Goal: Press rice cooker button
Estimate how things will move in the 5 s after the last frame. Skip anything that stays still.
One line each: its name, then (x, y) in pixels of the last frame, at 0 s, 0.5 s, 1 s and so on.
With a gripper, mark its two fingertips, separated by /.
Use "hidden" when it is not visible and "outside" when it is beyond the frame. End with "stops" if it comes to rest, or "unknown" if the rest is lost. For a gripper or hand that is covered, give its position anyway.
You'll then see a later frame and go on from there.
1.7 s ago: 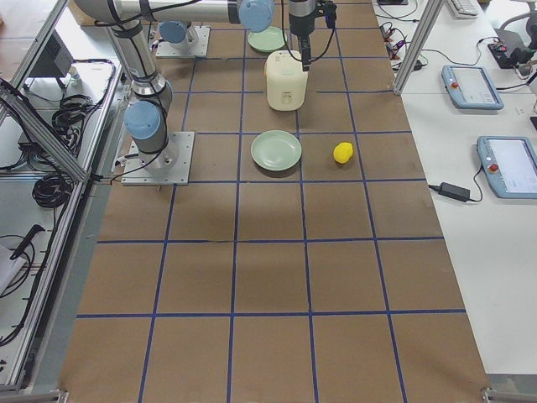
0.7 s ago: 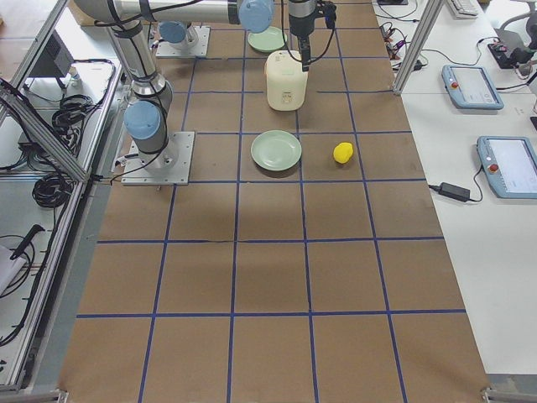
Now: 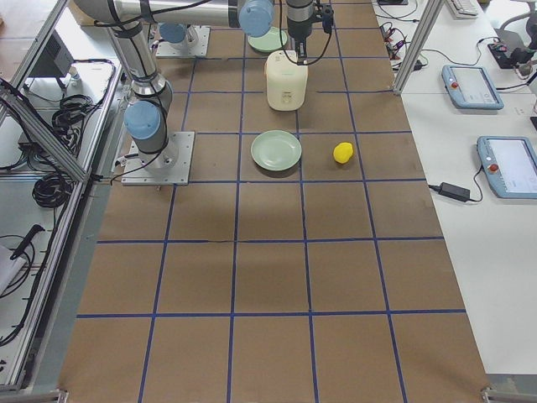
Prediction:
robot's right gripper: (300, 61)/(301, 65) (292, 64)/(292, 64) (289, 59)/(289, 59) (289, 59)/(289, 59) (290, 60)/(290, 60) (290, 60)/(290, 60) (289, 63)/(289, 63) (288, 66)/(288, 66) stops

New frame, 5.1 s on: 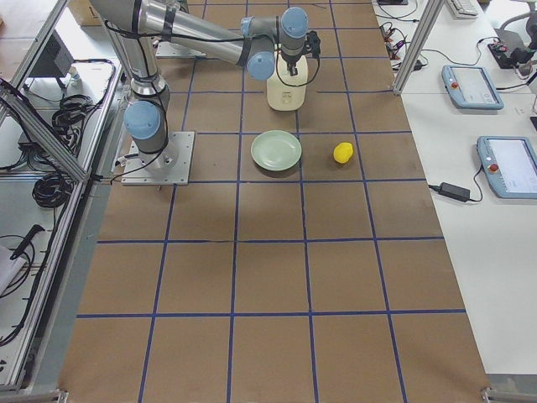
cream rice cooker: (286, 81) (286, 81) (286, 81) (286, 81) (286, 81) (286, 80) (286, 80) (286, 80) (286, 77) (286, 73) (286, 69)
robot's right gripper: (290, 68)/(290, 68) (291, 68)/(291, 68) (292, 68)/(292, 68) (292, 69)/(292, 69) (291, 70)/(291, 70) (291, 70)/(291, 70) (291, 70)/(291, 70) (291, 69)/(291, 69) (283, 60)/(284, 61) (288, 51)/(292, 63) (294, 36)/(297, 55)

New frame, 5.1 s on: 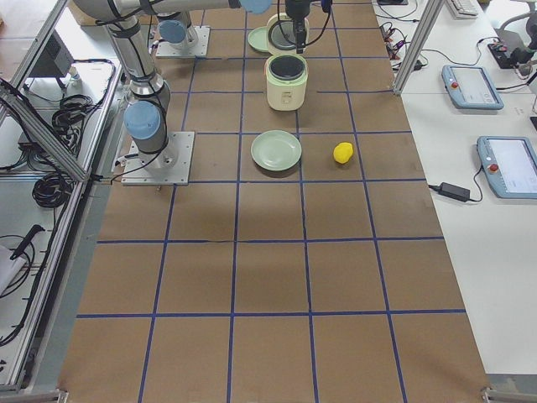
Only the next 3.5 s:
robot's right gripper: (296, 33)/(300, 52) (306, 39)/(305, 57) (305, 50)/(302, 67) (301, 51)/(300, 69) (298, 52)/(298, 69) (294, 50)/(294, 68) (295, 50)/(295, 68) (297, 54)/(297, 71)

